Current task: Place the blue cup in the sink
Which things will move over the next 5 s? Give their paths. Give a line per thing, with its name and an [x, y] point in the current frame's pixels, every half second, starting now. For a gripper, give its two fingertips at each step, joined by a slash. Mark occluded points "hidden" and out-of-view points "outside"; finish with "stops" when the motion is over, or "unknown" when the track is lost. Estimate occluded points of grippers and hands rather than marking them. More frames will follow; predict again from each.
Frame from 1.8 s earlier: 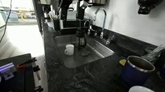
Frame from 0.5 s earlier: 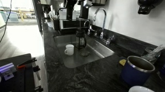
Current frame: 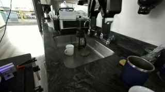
blue cup with steel rim: [137, 71] [137, 71] [137, 71] [137, 71] [137, 71] [138, 71] [139, 71] [137, 68] [131, 61] [121, 51] [101, 42]
gripper: [106, 32]/[94, 29] [112, 44]/[108, 36] [114, 44]/[111, 36] [115, 46]/[115, 38] [118, 55]/[121, 47] [121, 61]/[125, 53] [123, 66]/[126, 60] [124, 64]/[125, 62] [122, 61]/[123, 59] [109, 47]/[109, 46] [90, 38]/[90, 37]

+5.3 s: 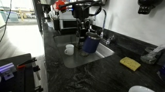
blue cup with steel rim: [91, 43] [90, 44] [89, 41] [83, 42] [84, 44] [85, 47] [85, 49] [85, 51] stops
gripper: [82, 42]/[81, 40] [81, 43]/[80, 42] [81, 41]/[80, 40] [78, 43]/[77, 42] [81, 46]/[80, 45] [82, 49]/[80, 48] [83, 52]/[82, 52] stops

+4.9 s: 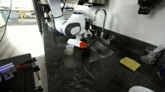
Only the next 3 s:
gripper: [84, 53]/[82, 52] [84, 53]/[82, 52] [86, 53]/[80, 51] [86, 52]/[79, 49] [87, 51]/[80, 48] [83, 50]/[77, 46] [72, 43]/[66, 38]

